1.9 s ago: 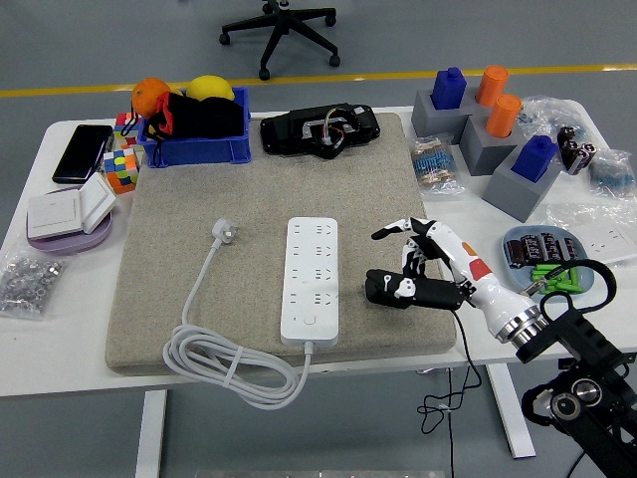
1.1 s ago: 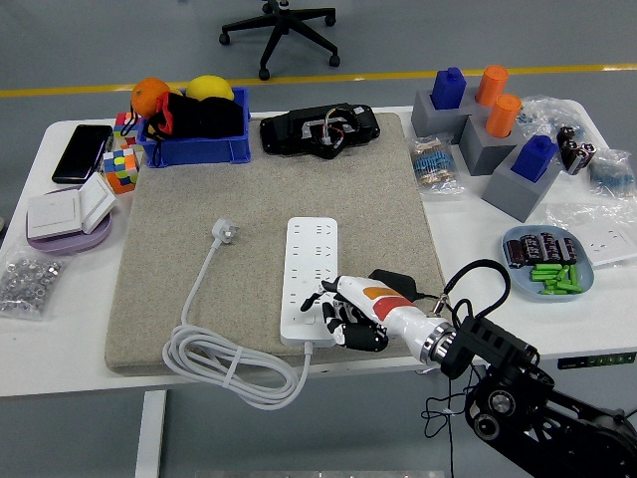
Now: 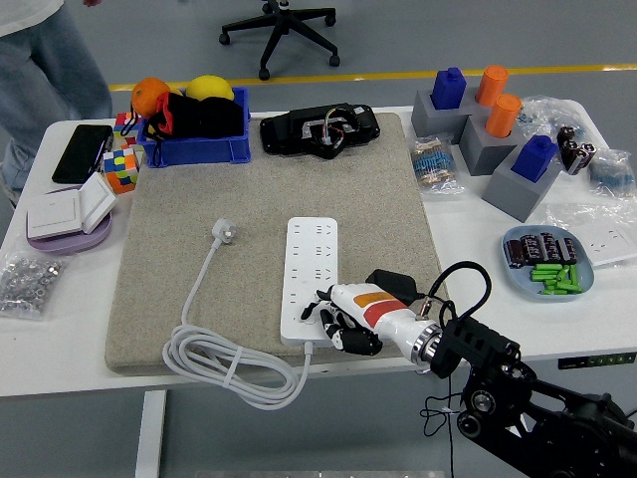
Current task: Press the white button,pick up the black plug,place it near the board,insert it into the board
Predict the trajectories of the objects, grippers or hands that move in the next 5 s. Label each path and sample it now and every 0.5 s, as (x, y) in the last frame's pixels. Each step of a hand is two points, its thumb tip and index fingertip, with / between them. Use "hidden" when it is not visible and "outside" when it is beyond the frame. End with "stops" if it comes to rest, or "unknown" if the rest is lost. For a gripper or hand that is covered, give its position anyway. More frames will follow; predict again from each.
black plug adapter: (392, 287) (392, 287) (392, 287) (392, 287) (392, 287) (392, 287) (392, 287) (392, 287) (392, 287) (383, 285) (354, 279)
white and black robot hand: (322, 311)/(303, 319) (330, 312)/(310, 318) (331, 311)/(311, 318) (325, 276)/(302, 281) (345, 276)/(330, 244) (348, 301)/(356, 226) (375, 308)/(380, 243) (388, 311)/(387, 260) (391, 307)/(385, 267) (382, 304)/(378, 267) (355, 301)/(350, 261)
human hand on the left: outside outside (17, 113)/(19, 121) (71, 63)/(66, 71) (97, 61)/(92, 68) (94, 63)/(89, 70) (94, 65)/(89, 72) (97, 66)/(92, 73) stops
human hand on the right: (85, 2)/(91, 5) (180, 15)/(183, 25) (230, 51)/(249, 57) (274, 209)/(315, 217) (283, 236)/(307, 239) stops

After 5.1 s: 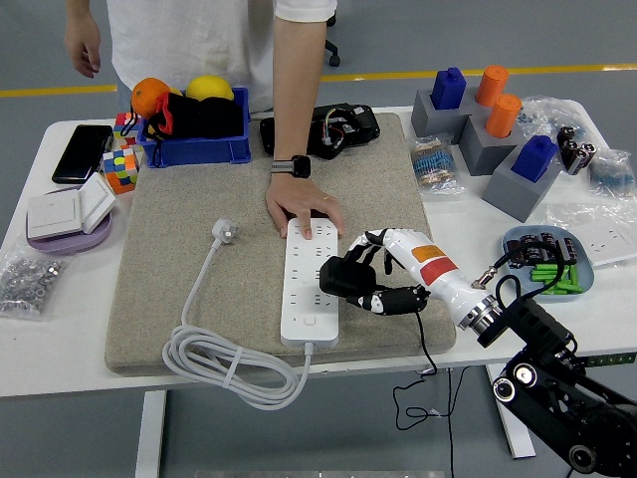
black plug adapter: (347, 278) (328, 290) (333, 290) (334, 292) (334, 289) (332, 290) (332, 289) (334, 290) (334, 290) (333, 291) (329, 295)
white and black robot hand: (348, 300)/(343, 260) (329, 311)/(324, 272) (334, 309)/(328, 272) (335, 311)/(328, 274) (335, 309)/(328, 271) (334, 309)/(326, 272) (334, 308)/(325, 271) (336, 309)/(327, 272) (337, 309)/(326, 272) (335, 310)/(324, 273) (331, 314)/(318, 276)
human hand on the left: (98, 71)/(93, 78) (98, 72)/(93, 79) (106, 72)/(100, 79) (120, 73)/(117, 79) stops

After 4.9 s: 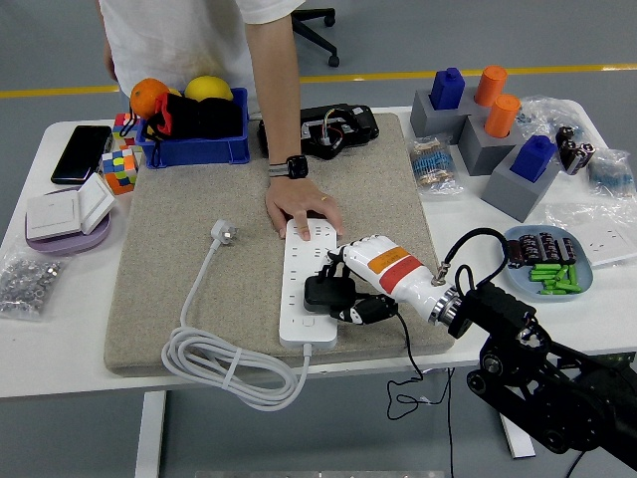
white and black robot hand: (331, 314)/(318, 276) (330, 315)/(317, 277) (330, 315)/(317, 276) (331, 315)/(317, 276) (326, 323)/(314, 275) (321, 317)/(310, 249) (342, 277)/(341, 206) (449, 212)/(472, 149) (535, 199)/(571, 143) (573, 188)/(615, 143) (589, 179)/(633, 136)
human hand on the left: (121, 75)/(117, 81) (121, 75)/(117, 81) (121, 75)/(117, 81) (121, 75)/(117, 81) (121, 75)/(117, 82) (122, 75)/(118, 82) (118, 69)/(114, 75) (101, 51)/(97, 57) outside outside outside
human hand on the right: (283, 238)/(307, 240) (283, 238)/(307, 240) (284, 238)/(308, 240) (284, 238)/(308, 240) (283, 238)/(307, 240) (284, 238)/(308, 240) (282, 230)/(307, 233) (245, 167)/(270, 172) (128, 47)/(140, 39) outside outside

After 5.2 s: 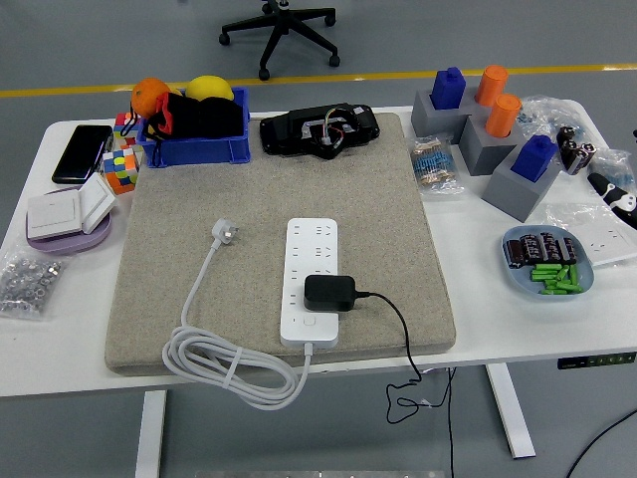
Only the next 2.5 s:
white and black robot hand: (589, 176)/(634, 132) (591, 171)/(635, 127) (589, 170)/(634, 127) (585, 176)/(630, 133) (584, 180)/(628, 137) (580, 186)/(624, 142)

